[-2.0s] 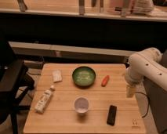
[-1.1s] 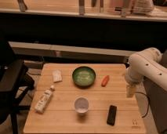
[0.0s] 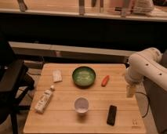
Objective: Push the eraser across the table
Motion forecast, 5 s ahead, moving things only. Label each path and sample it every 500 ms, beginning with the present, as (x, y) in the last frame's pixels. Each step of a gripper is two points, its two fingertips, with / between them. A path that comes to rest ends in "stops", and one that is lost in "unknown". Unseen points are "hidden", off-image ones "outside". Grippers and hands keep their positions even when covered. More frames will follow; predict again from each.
robot's right gripper: (129, 97)/(124, 78) (129, 101)/(124, 82) (129, 106)/(124, 86) (129, 109)/(124, 89) (128, 112)/(123, 92) (129, 114)/(124, 94) (128, 115)/(123, 95) (127, 116)/(122, 95) (126, 115)/(122, 97) (125, 116)/(121, 96) (124, 113)/(122, 102)

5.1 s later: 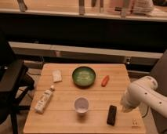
black rectangular eraser: (112, 115) (112, 115) (112, 115) (112, 115) (112, 115) (111, 116) (110, 117) (109, 118) (108, 118) (107, 119) (107, 119)
robot's right gripper: (123, 112)/(121, 103) (122, 112)/(120, 105) (121, 110)/(121, 108) (117, 110)/(117, 109) (115, 109)/(115, 108) (114, 109)/(113, 108) (110, 110)/(110, 109) (109, 111)/(108, 110) (108, 112)/(107, 110) (106, 112)/(106, 111) (105, 112)/(104, 111)

